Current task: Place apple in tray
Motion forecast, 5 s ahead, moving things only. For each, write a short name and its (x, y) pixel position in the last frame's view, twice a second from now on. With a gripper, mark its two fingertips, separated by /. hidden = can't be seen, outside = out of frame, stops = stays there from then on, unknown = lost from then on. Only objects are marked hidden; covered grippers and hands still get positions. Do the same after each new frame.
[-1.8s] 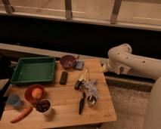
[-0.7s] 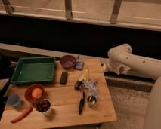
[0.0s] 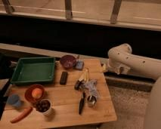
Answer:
robot's right gripper: (102, 72)/(119, 73) (100, 71)/(116, 70) (84, 69)/(99, 65) (68, 76)/(82, 67) (67, 77)/(82, 67) (57, 79)/(70, 69) (43, 88)/(54, 75) (42, 89)/(53, 76) (35, 91)/(44, 77) (26, 95)/(35, 80) (26, 96)/(34, 81)

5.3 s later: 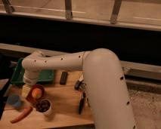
robot's right gripper: (26, 96)/(34, 81) (27, 99)/(35, 84) (27, 101)/(35, 86) (31, 99)/(38, 86) (30, 99)/(38, 86) (29, 101)/(36, 88) (30, 100)/(37, 86) (31, 100)/(38, 86) (34, 96)/(37, 90) (34, 96)/(37, 91) (33, 99)/(38, 89)

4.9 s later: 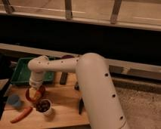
orange-red apple: (36, 95) (36, 95) (36, 95) (35, 94) (35, 90) (38, 76) (39, 65) (38, 67) (37, 73) (37, 75) (39, 76)
robot's right gripper: (33, 99)/(38, 89) (34, 97)/(37, 91) (35, 94)/(36, 94) (34, 93)/(34, 92) (33, 88)/(33, 87) (38, 74)/(39, 73) (40, 60)/(40, 60) (38, 65)/(39, 63) (37, 75)/(41, 66) (36, 76)/(41, 66) (36, 76)/(41, 66)

